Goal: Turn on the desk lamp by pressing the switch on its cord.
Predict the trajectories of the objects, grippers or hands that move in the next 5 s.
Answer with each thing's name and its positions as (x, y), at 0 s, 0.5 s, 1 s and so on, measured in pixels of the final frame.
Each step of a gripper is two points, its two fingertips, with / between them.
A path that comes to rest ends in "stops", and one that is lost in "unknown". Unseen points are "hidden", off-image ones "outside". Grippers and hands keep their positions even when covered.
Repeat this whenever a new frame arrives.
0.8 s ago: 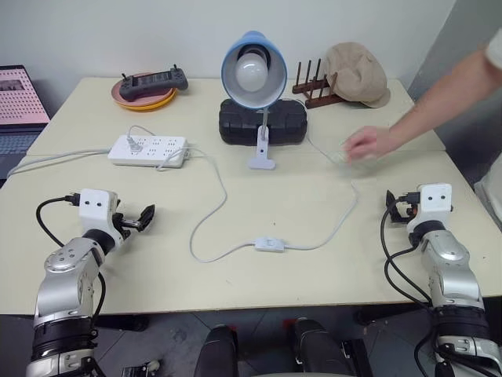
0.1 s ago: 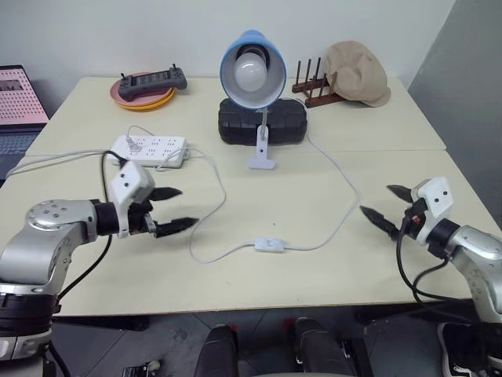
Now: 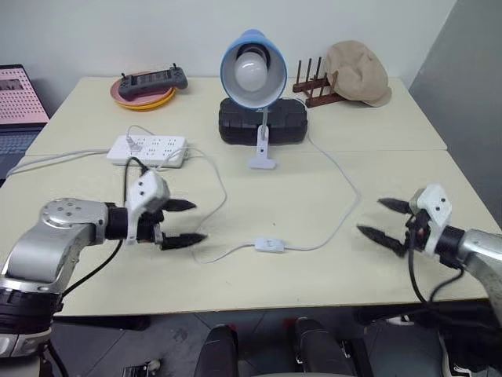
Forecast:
white inline cord switch: (270, 245) (273, 247) (274, 236) (275, 226) (291, 206) (300, 205) (305, 205) (306, 205) (306, 204) (300, 203) (291, 208)
left gripper: (208, 236)/(197, 206) (256, 265)/(258, 231) (264, 251)/(263, 225) (271, 237)/(269, 220) (293, 217)/(285, 203) (305, 216)/(295, 203) (310, 217)/(300, 205) (311, 218)/(301, 205) (310, 217)/(300, 204) (303, 216)/(295, 202) (289, 219)/(283, 202)
right gripper: (356, 226)/(377, 200) (339, 266)/(351, 233) (334, 261)/(348, 233) (329, 256)/(346, 232) (313, 237)/(328, 227) (300, 210)/(308, 211) (297, 201)/(301, 207) (298, 204)/(302, 209) (297, 205)/(302, 209) (311, 216)/(321, 212) (334, 224)/(352, 205)

